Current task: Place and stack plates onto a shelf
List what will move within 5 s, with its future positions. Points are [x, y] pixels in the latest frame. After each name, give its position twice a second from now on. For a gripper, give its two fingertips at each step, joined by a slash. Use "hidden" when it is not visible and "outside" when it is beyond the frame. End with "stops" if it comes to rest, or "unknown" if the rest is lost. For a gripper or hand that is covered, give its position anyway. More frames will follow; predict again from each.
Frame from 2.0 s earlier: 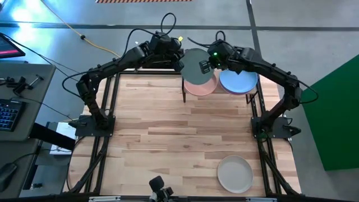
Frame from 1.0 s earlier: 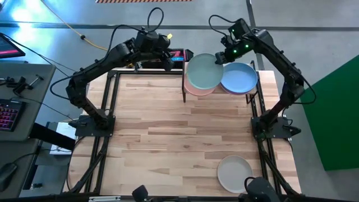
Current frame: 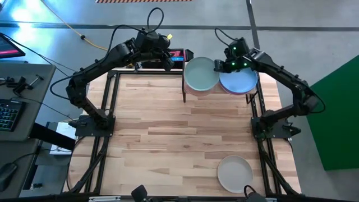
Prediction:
grey plate: [235, 174] [235, 174] [235, 174] [235, 174] [235, 174] [235, 174] [235, 174] [235, 174] [235, 174] [231, 172] [225, 168]
robot's left gripper: [171, 50]/[174, 53] [171, 50]/[174, 54] [171, 50]/[174, 54] [172, 54]/[174, 57] [167, 75]/[168, 78] [159, 86]/[160, 90] [159, 92]/[161, 95] [161, 101]/[163, 104] stops
robot's right gripper: [215, 69]/[215, 69] [214, 74]/[214, 74] [214, 73]/[216, 73] [213, 70]/[216, 70] [219, 94]/[222, 92] [223, 127]/[225, 124] [231, 148]/[232, 145] [236, 157]/[236, 154] [235, 158]/[235, 154] [235, 157]/[236, 155] [231, 153]/[231, 153]

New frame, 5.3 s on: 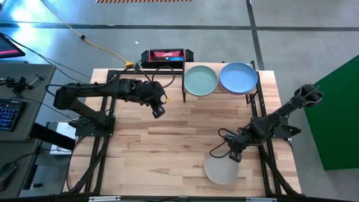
grey plate: [221, 166] [221, 166] [221, 166] [221, 166] [220, 163] [215, 141] [209, 119] [205, 94] [201, 79] stops
robot's left gripper: [161, 99]/[163, 103] [161, 99]/[163, 103] [161, 99]/[163, 103] [161, 99]/[163, 103] [161, 99]/[163, 102] [161, 99]/[163, 102] [160, 98]/[162, 101] [159, 91]/[161, 94] [158, 88]/[159, 91] stops
robot's right gripper: [232, 150]/[232, 150] [230, 151]/[230, 150] [228, 153]/[229, 150] [229, 152]/[229, 152] [229, 152]/[229, 152] [226, 146]/[226, 146] [219, 122]/[219, 122] [220, 88]/[220, 88] [216, 71]/[216, 71] [216, 73]/[216, 73] [216, 75]/[216, 75]

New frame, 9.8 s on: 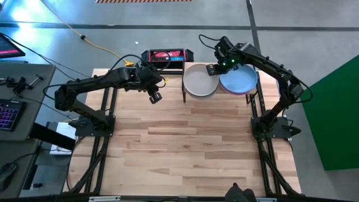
robot's left gripper: [156, 84]/[158, 88] [156, 84]/[158, 88] [156, 84]/[158, 88] [156, 84]/[158, 88] [156, 84]/[158, 88] [157, 85]/[159, 88] [157, 85]/[159, 89] [164, 79]/[166, 83] stops
robot's right gripper: [214, 74]/[214, 74] [214, 75]/[214, 75] [214, 75]/[215, 75] [213, 74]/[217, 73] [217, 72]/[220, 70] [218, 90]/[219, 87] [207, 109]/[207, 105] [201, 106]/[201, 102] [200, 101]/[201, 97] [199, 96]/[200, 93] [201, 97]/[201, 93]

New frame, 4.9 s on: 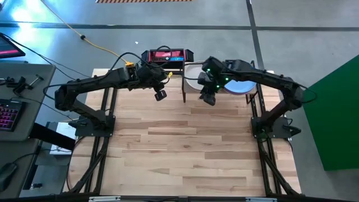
robot's left gripper: [165, 79]/[166, 83] [153, 78]/[155, 82] [145, 88]/[146, 92] [148, 99]/[149, 103] [148, 100]/[149, 103] [149, 102]/[150, 105] [148, 102]/[149, 105] [148, 101]/[149, 105] [149, 106]/[150, 110] stops
robot's right gripper: [200, 98]/[201, 94] [211, 90]/[210, 86] [214, 101]/[213, 97] [215, 111]/[214, 108] [215, 106]/[215, 102] [215, 104]/[215, 100] [214, 111]/[213, 107] [213, 115]/[213, 111] [215, 120]/[215, 116] [216, 125]/[216, 121] [217, 125]/[216, 121]

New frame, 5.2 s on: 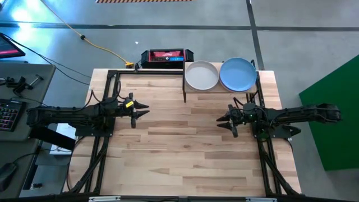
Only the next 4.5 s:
robot's right gripper: [217, 125]/[216, 121] [219, 122]/[219, 118] [225, 118]/[224, 114] [230, 116]/[229, 111] stops

